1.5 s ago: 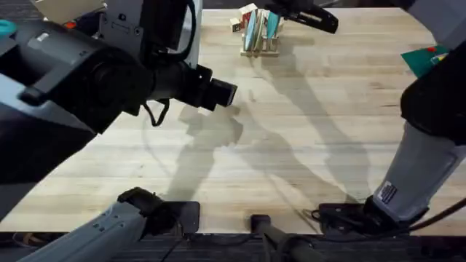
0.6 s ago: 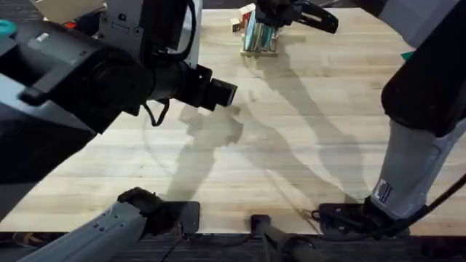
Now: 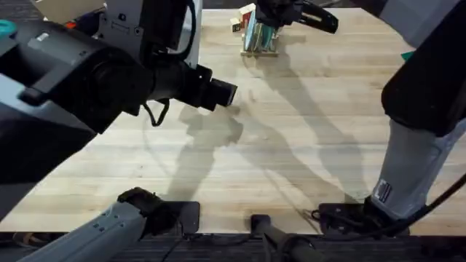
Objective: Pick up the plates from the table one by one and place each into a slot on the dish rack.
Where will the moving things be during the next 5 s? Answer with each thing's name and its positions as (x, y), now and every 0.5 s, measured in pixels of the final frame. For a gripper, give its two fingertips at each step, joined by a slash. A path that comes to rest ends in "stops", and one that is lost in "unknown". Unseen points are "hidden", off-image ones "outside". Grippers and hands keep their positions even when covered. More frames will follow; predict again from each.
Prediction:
teal plate: (267, 33) (271, 45) (275, 58) (279, 71) (286, 68) (293, 66) stops
robot's left gripper: (183, 72)/(221, 86) (183, 72)/(221, 86) (183, 72)/(221, 86) (183, 72)/(221, 86) (183, 72)/(221, 86) (183, 72)/(221, 86) (183, 72)/(221, 86) (183, 72)/(221, 86) (184, 76)/(223, 84) (211, 67)/(214, 67) (254, 48)/(254, 48)
robot's right gripper: (274, 23)/(274, 23) (273, 23)/(275, 23) (272, 22)/(276, 23) (267, 22)/(282, 23) (260, 28)/(294, 28) (266, 9)/(303, 10) outside (328, 20)/(382, 11) (356, 31)/(407, 27) (354, 43)/(402, 41) (354, 43)/(401, 41)

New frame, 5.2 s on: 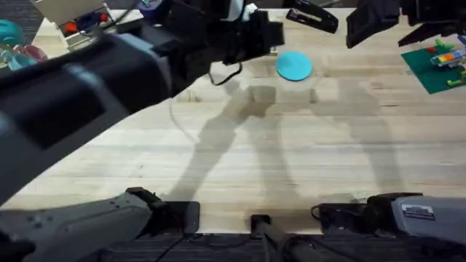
robot's left gripper: (277, 38)/(277, 38) (292, 46)/(292, 46) (291, 52)/(291, 52) (290, 56)/(290, 56) (288, 59)/(288, 59) (287, 63)/(287, 63) stops
robot's right gripper: (354, 43)/(401, 41) (354, 43)/(401, 41) (354, 43)/(401, 41) (354, 43)/(401, 41) (354, 43)/(401, 41) (354, 43)/(401, 40) (354, 43)/(401, 40) (354, 43)/(401, 40) (354, 43)/(401, 40) (361, 39)/(399, 46) (345, 35)/(369, 44)

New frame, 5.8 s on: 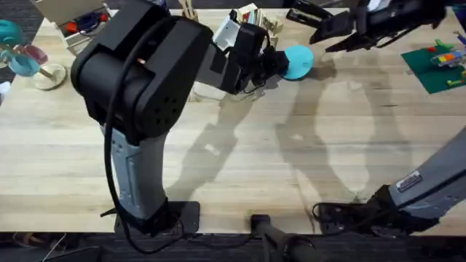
teal plate: (296, 63) (296, 63) (296, 63) (298, 63) (300, 64) (309, 60) (330, 48) (325, 50) (318, 51) (307, 32) (291, 13)
robot's left gripper: (285, 65)/(285, 65) (285, 65)/(285, 65) (285, 65)/(285, 65) (284, 64)/(284, 64) (285, 64)/(285, 64) (284, 71)/(284, 71) (264, 53)/(264, 53) (214, 45)/(214, 45) (167, 34)/(212, 49) stops
robot's right gripper: (312, 41)/(327, 49) (298, 48)/(312, 55) (294, 55)/(303, 60) (302, 58)/(302, 58) (302, 57)/(302, 57) (316, 55)/(316, 55) (340, 43)/(340, 43) (334, 44)/(334, 44) (327, 45)/(327, 45) (322, 27)/(322, 27) outside

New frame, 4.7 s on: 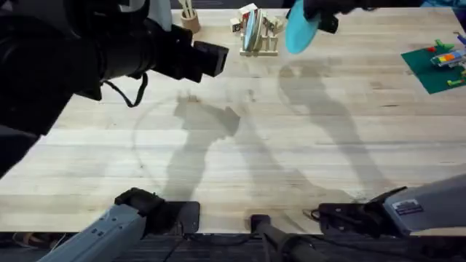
teal plate: (303, 24) (283, 6) (279, 6) (277, 5) (274, 7) (271, 16) (268, 20) (266, 24) (265, 28) stops
robot's right gripper: (313, 15)/(313, 15) outside outside outside outside (279, 3)/(280, 3) (276, 6)/(276, 6) (272, 14)/(272, 14) (271, 19)/(271, 19) (269, 18)/(272, 19) (267, 21)/(277, 21)

